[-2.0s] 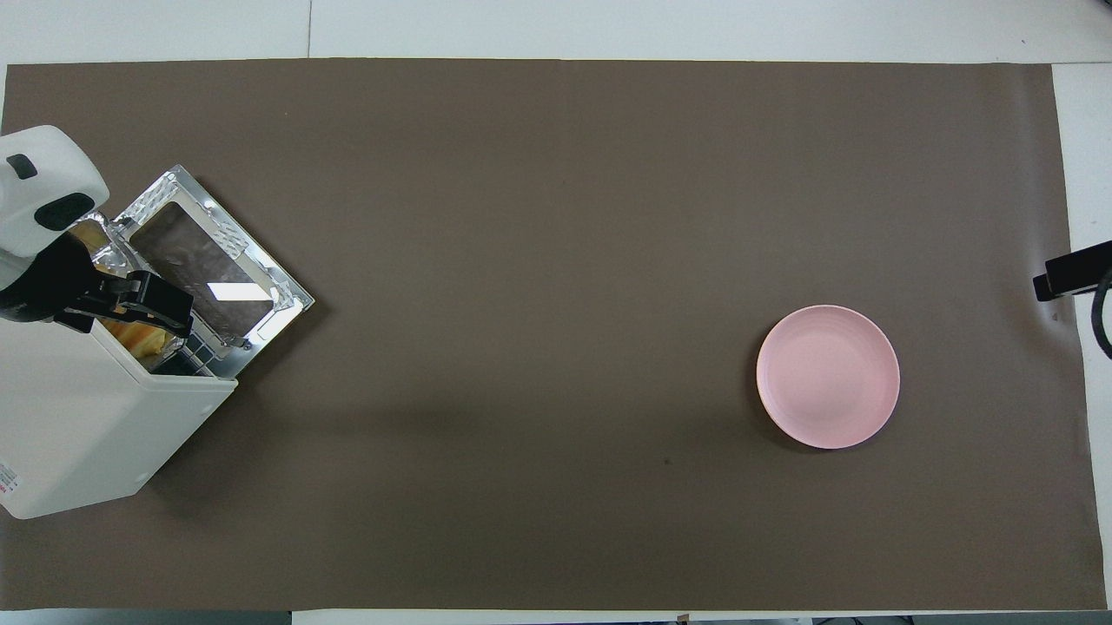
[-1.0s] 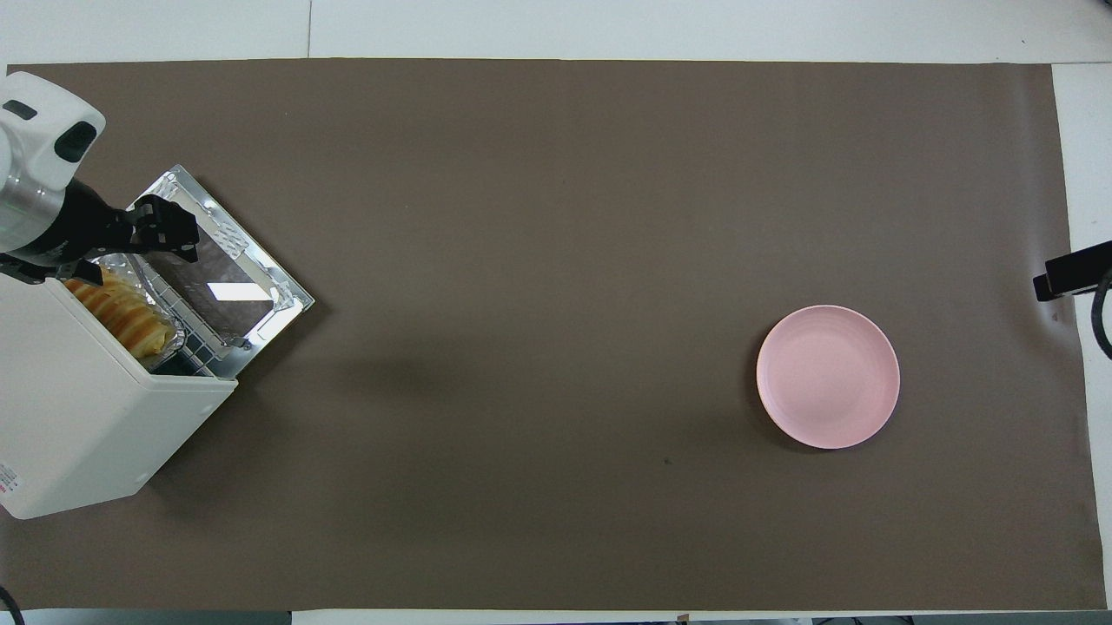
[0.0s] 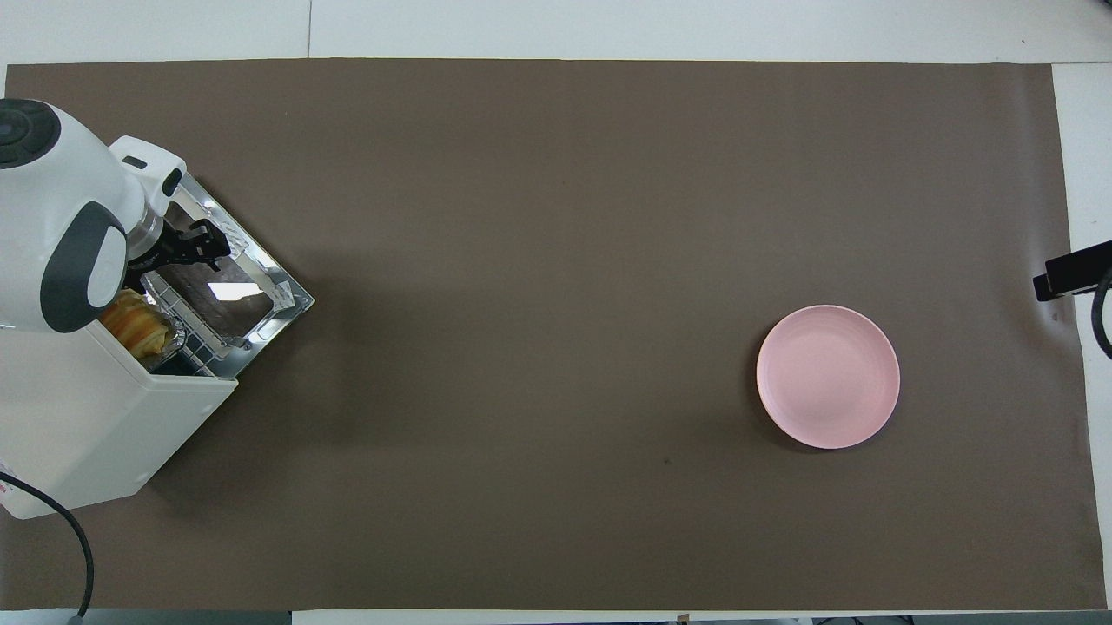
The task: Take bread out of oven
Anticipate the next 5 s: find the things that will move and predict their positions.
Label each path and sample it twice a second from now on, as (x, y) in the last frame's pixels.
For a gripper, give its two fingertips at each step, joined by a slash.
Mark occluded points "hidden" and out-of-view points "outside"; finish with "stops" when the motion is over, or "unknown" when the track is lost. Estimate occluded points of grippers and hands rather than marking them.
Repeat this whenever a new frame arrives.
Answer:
aluminium foil tray: (115, 307) (136, 288) (211, 246) (544, 270) (553, 283) stops
golden ridged bread loaf: (116, 309) (140, 292) (219, 249) (544, 275) (551, 288) stops
robot's left gripper: (208, 261)/(140, 283) (191, 271)/(183, 273) (352, 210)/(351, 210) (589, 282)/(588, 282) (575, 261)/(529, 267) (304, 209)/(212, 223) (212, 307)/(113, 316) (187, 320)/(88, 332) (176, 327)/(75, 341) (167, 324)/(66, 339) (166, 325)/(66, 335)
robot's right gripper: outside/(1044, 288) outside/(1044, 288) outside/(1044, 288) outside/(1050, 288) outside/(1047, 288) (1004, 246)/(909, 258) (770, 247)/(693, 252) (652, 268)/(586, 266) (629, 264)/(576, 261) (594, 261)/(590, 261) (611, 255)/(610, 255)

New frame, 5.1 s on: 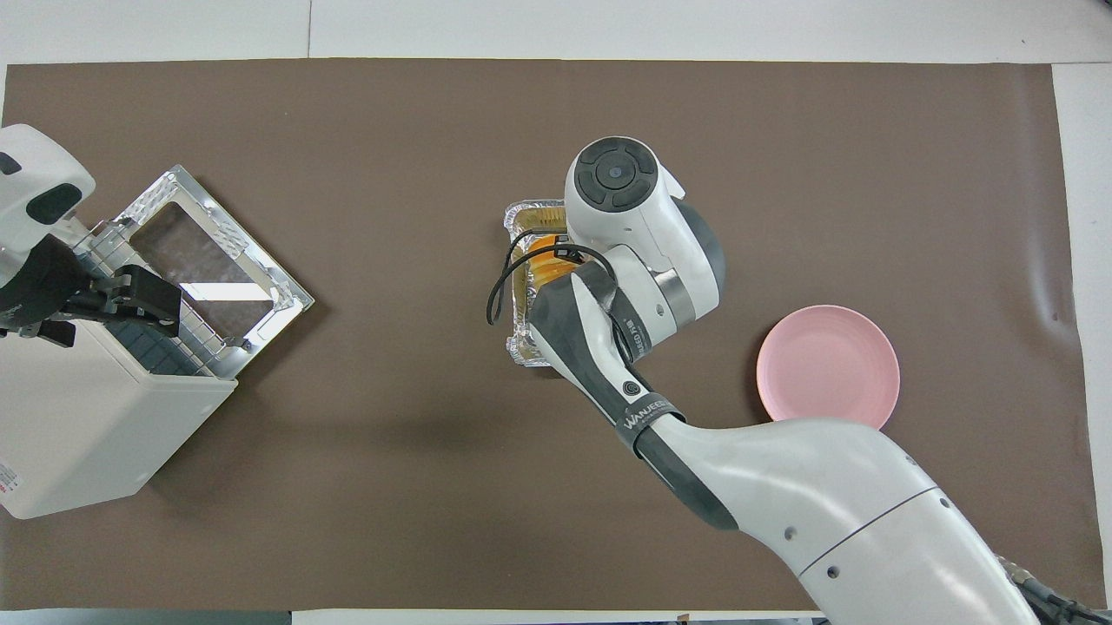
aluminium foil tray: (558, 283) (654, 204) (761, 184) (776, 182) stops
golden ridged bread loaf: (558, 286) (653, 210) (756, 191) (766, 189) (763, 191) (763, 191) (763, 191) (773, 187) (793, 195) (812, 216) (819, 336)
robot's right gripper: (619, 247)/(618, 247) (741, 175)/(740, 175) (803, 166)/(802, 166) (809, 158)/(792, 158) (825, 160)/(763, 163) (793, 178)/(734, 184) (781, 187)/(734, 191) (769, 185)/(760, 186) (787, 190)/(780, 190) (824, 244)/(816, 244) (817, 347)/(809, 348)

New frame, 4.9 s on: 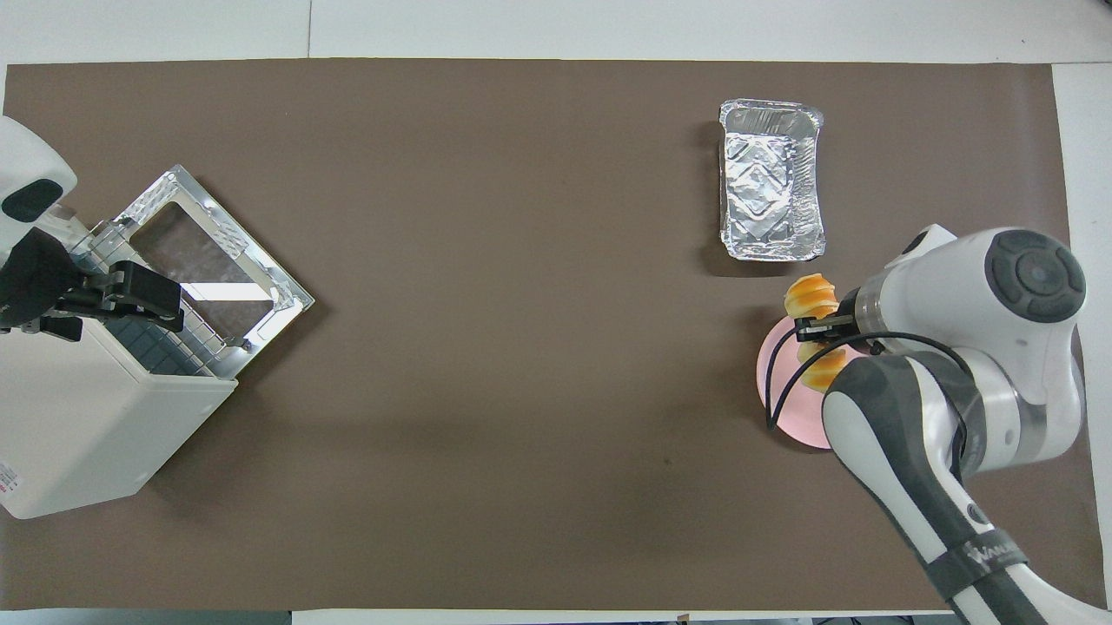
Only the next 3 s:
golden ridged bread loaf: (820, 332) (814, 366) (802, 370) stops
robot's right gripper: (819, 336)/(812, 337) (817, 369)/(810, 370) (838, 365)/(796, 369) (888, 322)/(818, 328) (971, 285)/(891, 295) (1089, 308)/(995, 324) (1110, 284)/(1014, 300)

